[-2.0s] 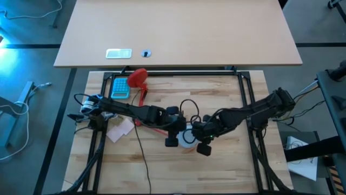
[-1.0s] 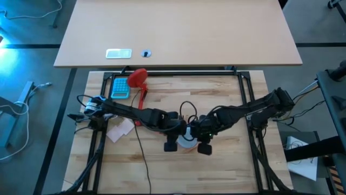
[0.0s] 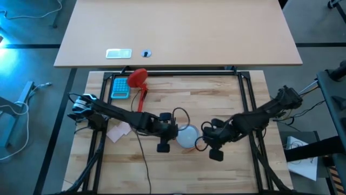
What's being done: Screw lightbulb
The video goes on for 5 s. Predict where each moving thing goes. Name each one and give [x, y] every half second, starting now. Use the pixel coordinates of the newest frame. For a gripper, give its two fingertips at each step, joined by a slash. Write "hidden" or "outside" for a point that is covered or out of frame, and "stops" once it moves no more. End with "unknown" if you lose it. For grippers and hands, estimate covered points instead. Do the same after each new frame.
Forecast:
robot's left gripper: [172, 135]/[172, 135] [175, 135]/[175, 135] [178, 133]/[178, 133] [172, 138]/[172, 138] [179, 134]/[179, 134] [172, 136]/[172, 136] [179, 136]/[179, 136] [174, 136]/[174, 136] [176, 145]/[176, 145] [170, 137]/[170, 137] [170, 140]/[170, 140]
robot's right gripper: [207, 144]/[207, 144] [199, 140]/[199, 140] [197, 137]/[197, 137] [200, 132]/[200, 132] [198, 137]/[198, 137] [206, 133]/[206, 133] [198, 140]/[198, 140] [199, 139]/[199, 139] [196, 136]/[196, 136] [198, 143]/[198, 143] [194, 145]/[193, 139]

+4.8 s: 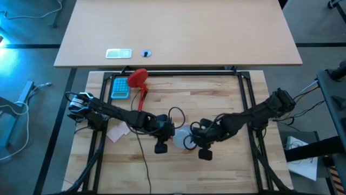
white light bulb: [183, 137] [183, 136] [183, 136] [184, 129] [189, 119] [208, 103] [226, 86] stops
robot's left gripper: [170, 138]/[170, 138] [170, 141]/[170, 141] [170, 142]/[170, 142] [173, 140]/[173, 140] [177, 119]/[177, 119] [174, 90]/[174, 90] [176, 95]/[176, 95] [173, 99]/[173, 99] [146, 90]/[146, 90] [142, 86]/[142, 86] [144, 93]/[144, 93]
robot's right gripper: [197, 145]/[197, 143] [185, 146]/[184, 136] [178, 141]/[178, 131] [181, 140]/[182, 131] [188, 121]/[189, 114] [207, 88]/[211, 83] [222, 87]/[228, 87] [225, 89]/[232, 89] [223, 77]/[233, 79] [209, 101]/[214, 95] [207, 110]/[211, 101]

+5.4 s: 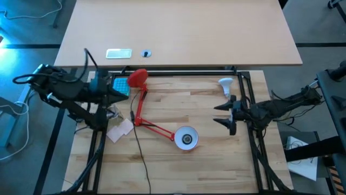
robot's left gripper: [129, 98]/[129, 98] [143, 102]/[143, 102] [152, 91]/[152, 91] [138, 95]/[138, 95] [144, 102]/[144, 102] [141, 105]/[141, 105] [136, 111]/[136, 111] [135, 114]/[135, 114] [136, 116]/[136, 116] [136, 116]/[136, 116] [138, 118]/[138, 118]
robot's right gripper: [212, 119]/[213, 108] [230, 120]/[226, 105] [245, 112]/[241, 97] [253, 116]/[249, 102] [249, 120]/[243, 106] [246, 121]/[241, 107] [232, 127]/[227, 115] [228, 124]/[223, 113] [228, 128]/[222, 117] [223, 119]/[220, 108] [216, 112]/[217, 103]

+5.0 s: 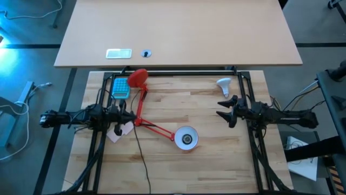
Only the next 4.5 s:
robot's left gripper: [138, 118]/[138, 118] [139, 116]/[139, 116] [139, 116]/[139, 116] [137, 119]/[137, 119] [136, 120]/[136, 120] [136, 120]/[136, 120] [139, 123]/[139, 123] [140, 125]/[140, 125] stops

